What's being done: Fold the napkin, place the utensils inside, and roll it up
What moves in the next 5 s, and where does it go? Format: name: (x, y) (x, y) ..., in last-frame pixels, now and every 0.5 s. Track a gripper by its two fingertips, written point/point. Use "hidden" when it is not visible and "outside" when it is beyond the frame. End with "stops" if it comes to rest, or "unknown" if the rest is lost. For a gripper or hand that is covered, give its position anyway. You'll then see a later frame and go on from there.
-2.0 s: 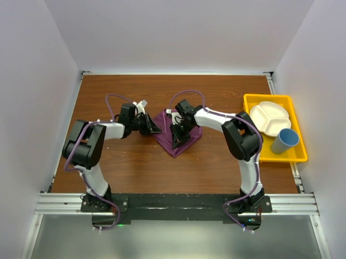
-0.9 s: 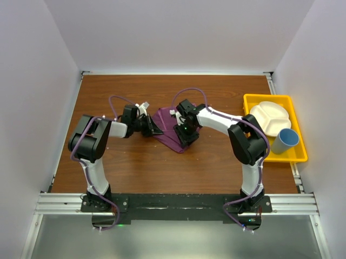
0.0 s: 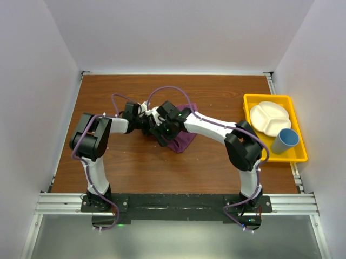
purple napkin: (176, 126) (177, 126) (176, 128) (172, 131) (171, 133) (171, 133) (171, 134) (171, 134) (171, 134) (172, 137) (172, 140)
robot's left gripper: (162, 132)/(162, 132) (163, 132)/(163, 132) (161, 132)/(161, 132) (143, 127)/(150, 121) (143, 137)/(150, 131) (144, 130)/(150, 125) (145, 129)/(145, 129) (144, 135)/(144, 135) (144, 139)/(145, 138) (144, 139)/(144, 139) (138, 137)/(146, 132)
robot's right gripper: (161, 145)/(171, 135) (162, 146)/(171, 136) (166, 139)/(167, 138) (162, 141)/(162, 141) (160, 142)/(161, 142) (160, 142)/(160, 142) (159, 143)/(162, 142) (162, 148)/(171, 139) (150, 151)/(158, 140) (158, 149)/(160, 146) (158, 151)/(159, 150)

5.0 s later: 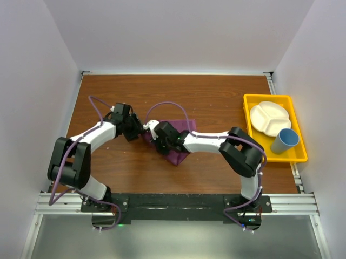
purple napkin: (172, 140) (172, 145) (174, 148) (175, 143) (175, 142) (175, 142) (175, 140) (174, 140) (170, 139) (168, 140) (167, 140)
robot's left gripper: (138, 137)/(146, 132) (148, 137)/(149, 136) (155, 138)/(155, 138) (156, 138)/(156, 138) (156, 138)/(156, 138) (156, 138)/(156, 138) (156, 137)/(156, 137) (156, 137)/(156, 137) (151, 137)/(152, 136) (136, 131)/(144, 126) (142, 145)/(149, 137)
robot's right gripper: (158, 151)/(159, 150) (158, 155)/(158, 155) (160, 157)/(161, 157) (164, 152)/(169, 152) (175, 154)/(184, 151) (182, 156)/(188, 154) (166, 155)/(175, 143) (165, 157)/(171, 146) (165, 152)/(166, 151) (158, 151)/(159, 150) (158, 153)/(158, 153)

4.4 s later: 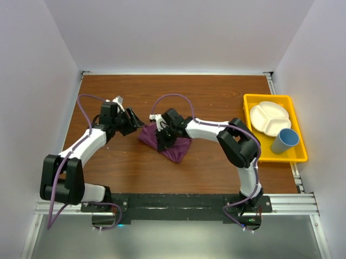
purple napkin: (168, 140) (167, 140) (166, 140) (165, 140) (164, 139) (163, 137) (162, 136) (162, 136) (162, 138) stops
robot's left gripper: (137, 129)/(144, 125) (141, 144)/(148, 137) (143, 142)/(148, 137) (150, 134)/(150, 134) (148, 133)/(148, 133) (148, 133)/(148, 133) (147, 133)/(147, 133) (147, 133)/(147, 133) (147, 133)/(147, 133) (147, 133)/(147, 133) (134, 125)/(138, 122)
robot's right gripper: (159, 151)/(160, 150) (158, 152)/(158, 153) (155, 151)/(156, 151) (154, 150)/(154, 150) (153, 145)/(159, 145) (167, 148)/(174, 145) (174, 148)/(174, 147) (173, 146)/(180, 141) (152, 150)/(158, 139) (157, 147)/(159, 144) (154, 147)/(155, 146)

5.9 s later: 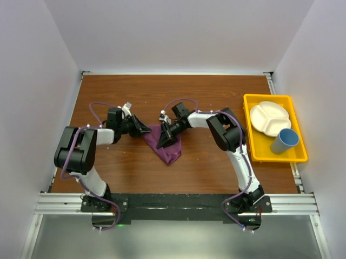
purple napkin: (164, 143) (165, 142) (165, 142) (165, 141) (165, 144) (163, 145) (162, 146) (161, 146) (161, 148) stops
robot's left gripper: (151, 130)/(151, 130) (151, 133)/(151, 133) (151, 133)/(151, 133) (150, 134)/(150, 134) (149, 135)/(149, 135) (147, 135)/(148, 135) (132, 135)/(141, 129) (139, 144)/(147, 135) (142, 141)/(142, 141) stops
robot's right gripper: (158, 148)/(158, 149) (158, 148)/(165, 147) (177, 156)/(182, 153) (165, 145)/(175, 136) (151, 151)/(160, 140) (157, 148)/(157, 147) (155, 147)/(156, 146) (154, 151)/(154, 151) (153, 150)/(157, 150) (149, 152)/(158, 142) (153, 157)/(159, 148)

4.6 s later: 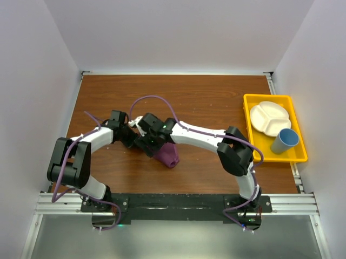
purple napkin: (162, 150) (162, 149) (160, 147) (162, 145) (163, 146) (165, 145) (166, 144) (165, 145) (162, 148) (161, 150) (157, 143)
robot's left gripper: (142, 143)/(142, 143) (142, 143)/(142, 143) (134, 139)/(142, 132) (148, 134)/(150, 132) (154, 131)/(155, 130) (155, 133)/(155, 133) (156, 132)/(156, 132) (156, 132)/(156, 132) (156, 132)/(156, 132) (155, 133)/(155, 133) (139, 123)/(143, 120)
robot's right gripper: (148, 154)/(157, 143) (154, 155)/(159, 148) (155, 150)/(156, 149) (157, 149)/(157, 149) (158, 149)/(158, 149) (159, 147)/(164, 147) (173, 149)/(181, 146) (174, 152)/(184, 144) (155, 153)/(164, 140) (159, 151)/(164, 144) (159, 146)/(159, 146)

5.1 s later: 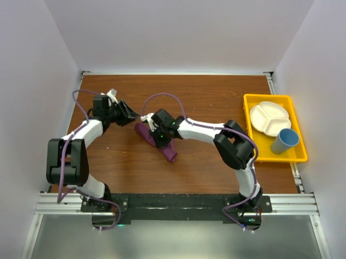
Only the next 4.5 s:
purple napkin: (156, 142) (160, 145) (164, 148) (164, 147) (164, 145) (162, 145) (161, 145) (160, 145) (160, 142) (163, 144)
robot's left gripper: (135, 120)/(140, 116) (154, 130)/(156, 129) (157, 132)/(157, 132) (157, 131)/(157, 131) (157, 131)/(157, 131) (155, 130)/(155, 130) (146, 118)/(150, 115) (135, 125)/(139, 122) (137, 125)/(140, 122) (155, 127)/(157, 125)
robot's right gripper: (159, 146)/(159, 146) (160, 149)/(160, 149) (161, 149)/(163, 149) (167, 144)/(173, 143) (176, 157)/(178, 156) (178, 156)/(186, 150) (159, 149)/(168, 138) (162, 150)/(167, 143) (161, 147)/(162, 146) (162, 148)/(162, 148)

